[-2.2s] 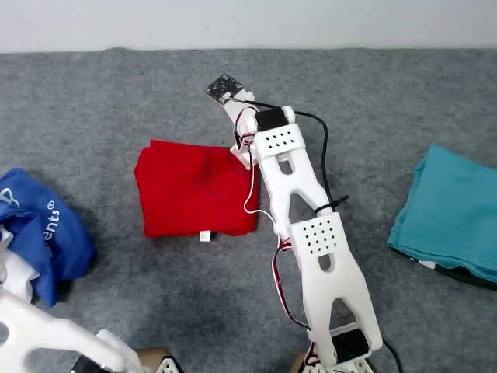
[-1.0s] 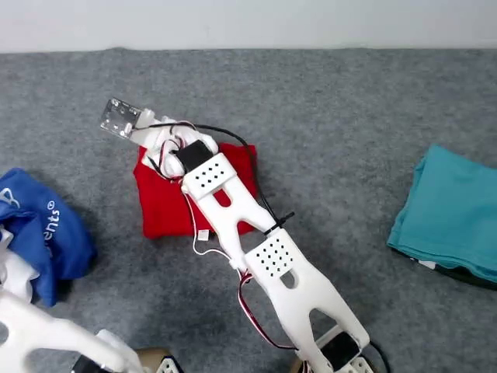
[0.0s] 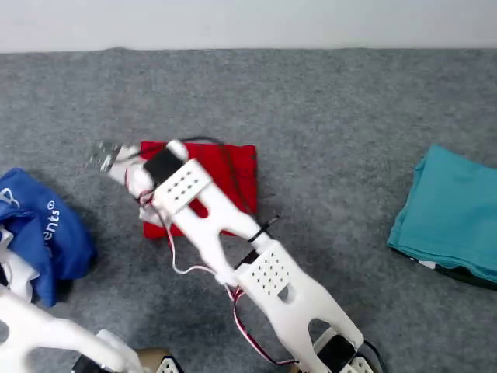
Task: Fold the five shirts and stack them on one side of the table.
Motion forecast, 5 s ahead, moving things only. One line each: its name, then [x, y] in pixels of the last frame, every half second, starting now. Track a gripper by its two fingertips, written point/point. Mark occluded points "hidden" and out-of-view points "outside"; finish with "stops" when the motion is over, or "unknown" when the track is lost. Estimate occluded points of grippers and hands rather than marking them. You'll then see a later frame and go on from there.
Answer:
red shirt: [197, 189] [197, 189] [197, 189] [197, 189] [197, 189] [196, 191] [196, 194] [209, 208] [229, 213] [249, 205] [269, 197]
right gripper: [159, 204]/[164, 198] [177, 201]/[183, 196] [195, 198]/[202, 193] [203, 195]/[211, 191] [209, 193]/[217, 190] [207, 198]/[215, 195] [208, 203]/[217, 200] [225, 216]/[234, 213] [245, 211]/[253, 208] [263, 187]/[271, 183] [281, 163]/[288, 159]

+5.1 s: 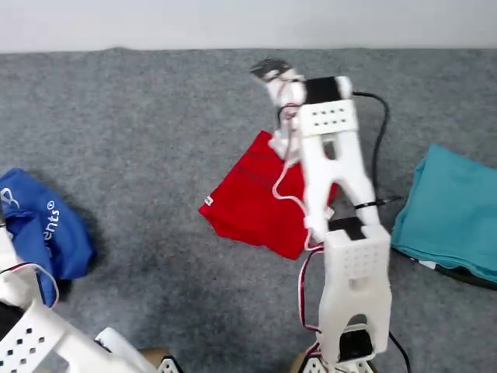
red shirt: [273, 195] [273, 193] [270, 195] [268, 198] [268, 198] [268, 198] [268, 198] [269, 196] [269, 194] [289, 192] [341, 192]
right gripper: [284, 159]/[292, 154] [222, 196]/[228, 189] [208, 187]/[214, 180] [217, 167]/[224, 162] [246, 162]/[261, 162] [257, 165]/[283, 173] [263, 174]/[303, 193] [275, 176]/[319, 199] [278, 176]/[303, 189] [300, 176]/[313, 181] [352, 176]/[363, 179]

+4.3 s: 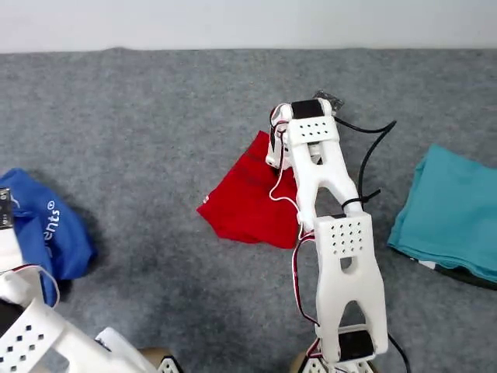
red shirt: [269, 192] [321, 192] [372, 193] [409, 193] [443, 194] [454, 204] stops
right gripper: [280, 176]/[293, 183] [331, 176]/[343, 180] [383, 176]/[393, 177] [422, 176]/[431, 178] [457, 177]/[467, 180] [477, 188]/[489, 193] [468, 193]/[485, 198] [445, 187]/[464, 190] [433, 174]/[447, 176] [428, 161]/[437, 161] [421, 159]/[429, 158]

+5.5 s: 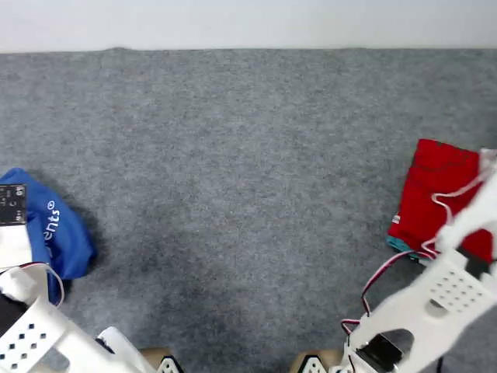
left gripper: [16, 270]/[26, 270] [16, 270]/[26, 270] [16, 270]/[26, 270] [16, 270]/[26, 270] [16, 270]/[26, 270] [16, 270]/[26, 270] [16, 270]/[26, 270] [17, 270]/[27, 270] [20, 265]/[32, 266] [29, 246]/[53, 251] [26, 237]/[51, 244]
right gripper: [483, 176]/[492, 177] [483, 185]/[492, 187] [483, 196]/[492, 198] [483, 213]/[492, 215] [483, 213]/[491, 215] [480, 211]/[488, 214] [463, 202]/[472, 204] [420, 203]/[429, 205] [380, 230]/[390, 233] [375, 255]/[384, 257] [380, 258]/[389, 261]

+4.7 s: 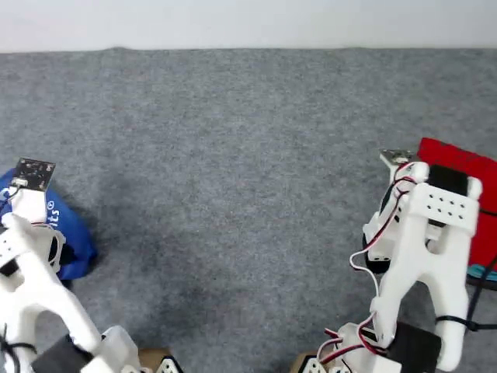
blue shirt with white print: [37, 232] [35, 229] [33, 226] [41, 217] [83, 215] [115, 220] [121, 224] [125, 227] [126, 227] [125, 220] [125, 215]
left gripper: [33, 244]/[64, 252] [21, 233]/[43, 238] [10, 222]/[22, 225] [30, 194]/[38, 195] [124, 186]/[132, 190] [181, 201]/[192, 209] [159, 216]/[175, 227] [116, 230]/[136, 243] [92, 227]/[111, 239] [95, 198]/[108, 206] [100, 178]/[109, 182]
right gripper: [378, 257]/[388, 260] [381, 259]/[391, 262] [385, 261]/[394, 264] [386, 262]/[395, 265] [386, 262]/[395, 265] [386, 262]/[395, 265] [386, 262]/[395, 265] [386, 262]/[395, 265] [385, 263]/[395, 266] [384, 266]/[393, 269] [382, 269]/[391, 272]

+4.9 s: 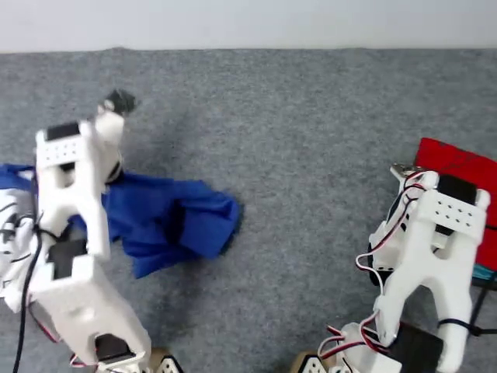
left gripper: [97, 175]/[105, 179] [113, 190]/[126, 197] [129, 205]/[146, 216] [145, 221]/[167, 235] [137, 206]/[145, 210] [68, 189]/[76, 193] [14, 206]/[22, 208] [10, 223]/[20, 227] [12, 222]/[22, 225] [12, 222]/[22, 225] [12, 217]/[22, 220]
right gripper: [382, 269]/[391, 272] [382, 269]/[391, 272] [382, 269]/[391, 272] [382, 269]/[391, 272] [382, 269]/[391, 272] [382, 269]/[391, 272] [322, 239]/[332, 235] [224, 244]/[233, 234] [178, 252]/[194, 234] [169, 252]/[186, 233] [177, 233]/[184, 226]

